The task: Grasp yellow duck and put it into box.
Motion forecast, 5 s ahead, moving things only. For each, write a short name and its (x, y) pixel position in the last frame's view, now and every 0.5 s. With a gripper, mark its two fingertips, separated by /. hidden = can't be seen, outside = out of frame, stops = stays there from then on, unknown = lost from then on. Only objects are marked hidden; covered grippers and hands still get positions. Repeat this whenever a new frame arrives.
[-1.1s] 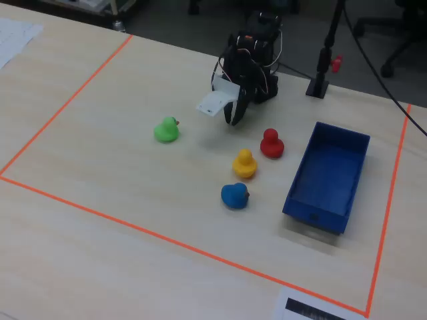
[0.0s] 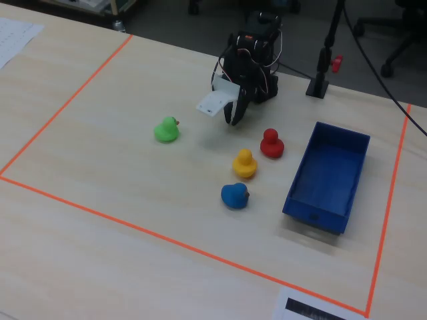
yellow rubber duck: (245, 165) (245, 165) (245, 165) (245, 165) (245, 165) (245, 165) (245, 165) (245, 165) (245, 165) (243, 164) (244, 150)
gripper: (230, 125)/(231, 125) (230, 125)/(231, 125) (230, 125)/(231, 125) (230, 125)/(231, 125) (230, 125)/(231, 125) (230, 125)/(231, 125) (230, 124)/(230, 124) (223, 113)/(249, 124) (233, 147)/(257, 160) (235, 159)/(256, 170) (232, 153)/(235, 155)

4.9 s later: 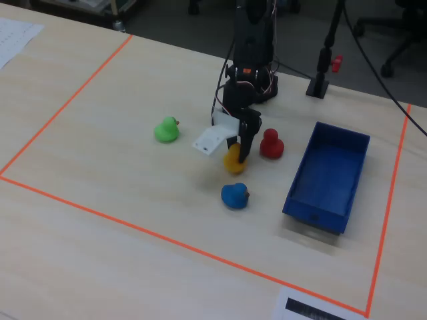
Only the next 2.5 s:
yellow rubber duck: (235, 159) (280, 113) (327, 135) (347, 160) stops
gripper: (234, 160)/(237, 162) (282, 117)/(285, 118) (328, 133)/(332, 134) (330, 143)/(354, 149) (245, 116)/(245, 116) (228, 131)/(228, 131)

